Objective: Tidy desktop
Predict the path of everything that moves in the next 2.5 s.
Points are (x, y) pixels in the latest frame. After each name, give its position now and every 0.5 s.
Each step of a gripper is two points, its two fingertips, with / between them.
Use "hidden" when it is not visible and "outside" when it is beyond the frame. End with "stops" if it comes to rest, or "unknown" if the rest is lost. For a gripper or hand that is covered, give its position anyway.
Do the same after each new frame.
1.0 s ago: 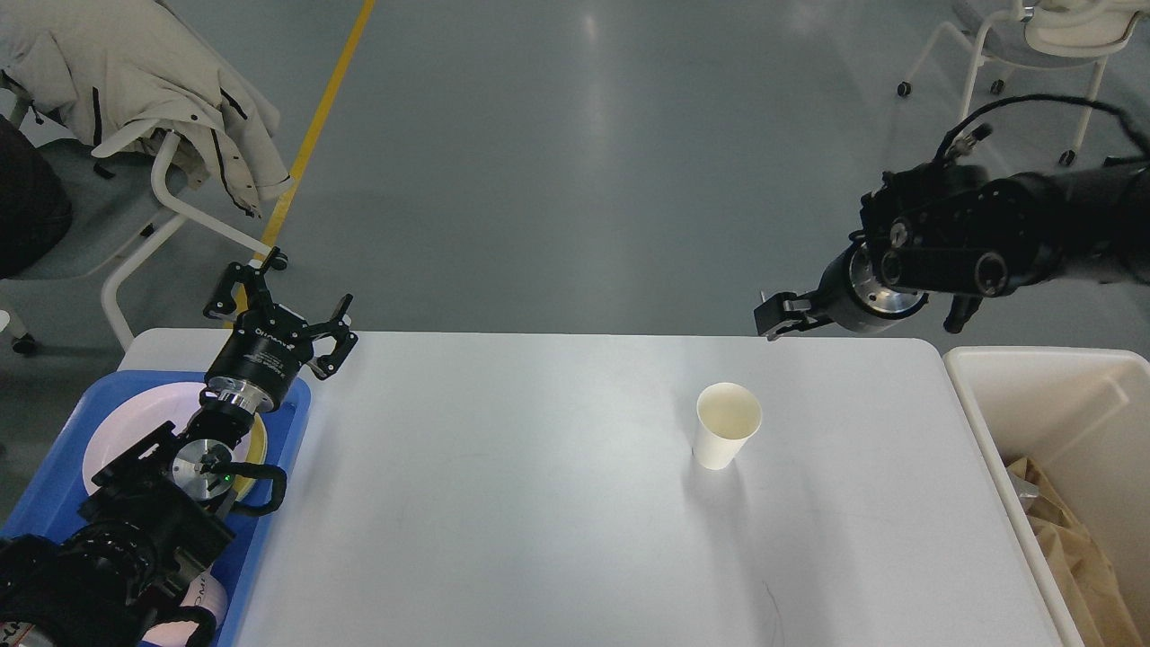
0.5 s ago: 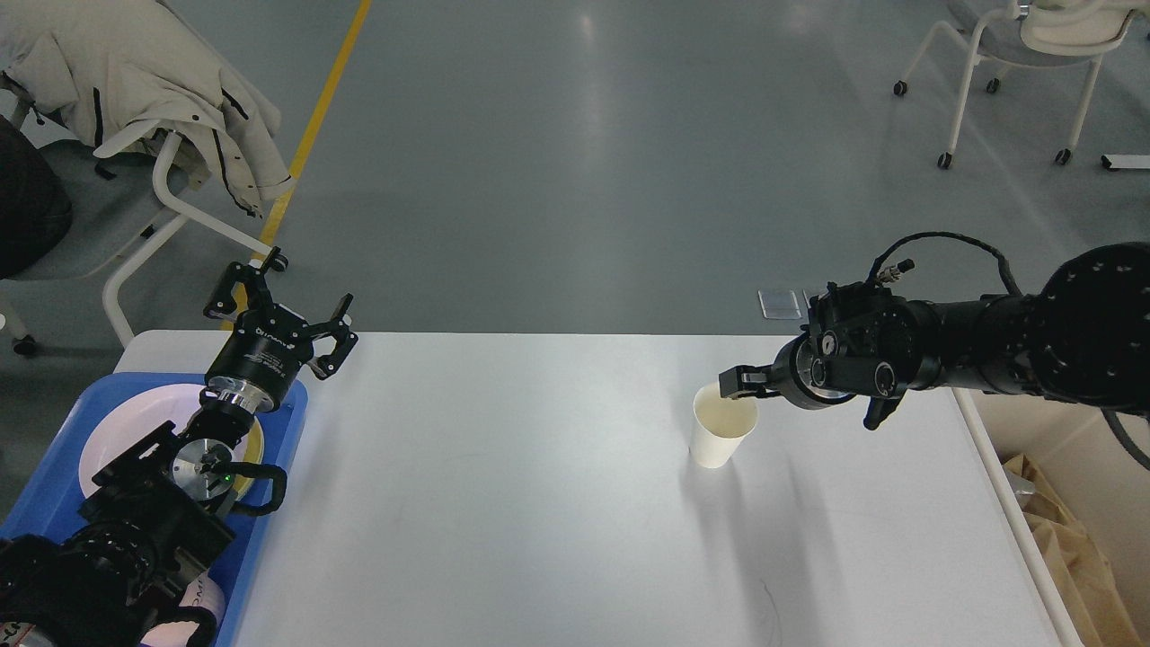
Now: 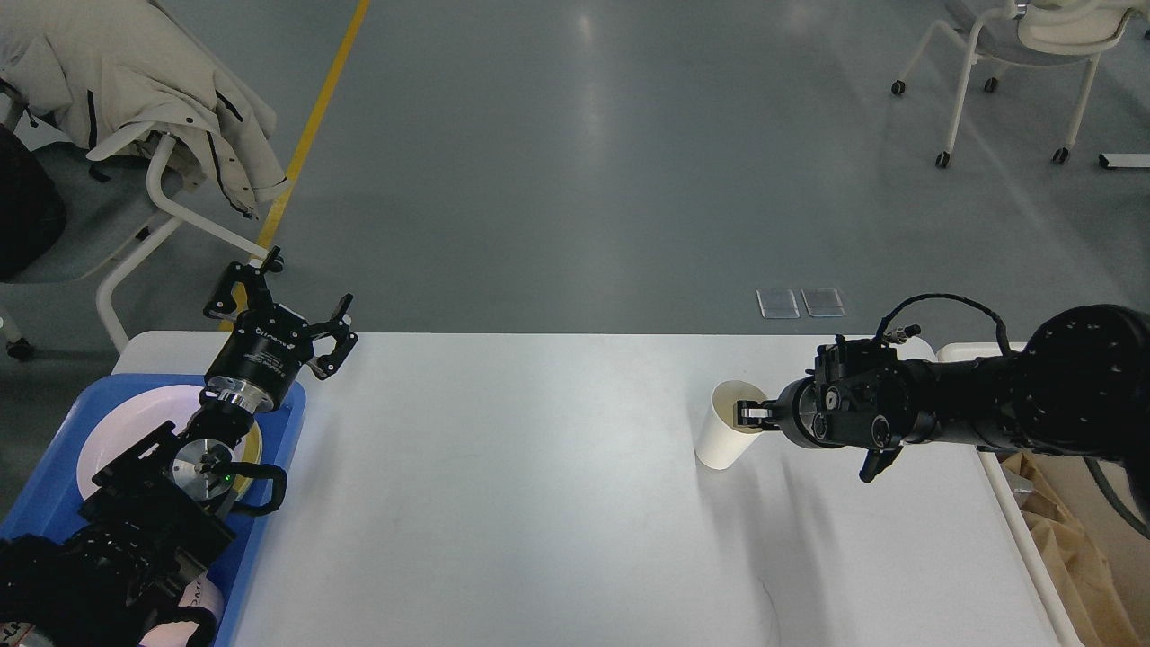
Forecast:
white paper cup: (730, 424) (742, 404) (830, 248) hidden (1132, 449) (1046, 492)
robot's right gripper: (760, 420)/(760, 420) (761, 403)/(761, 403) (939, 122)/(939, 122) outside (1136, 442)/outside (1103, 389)/outside

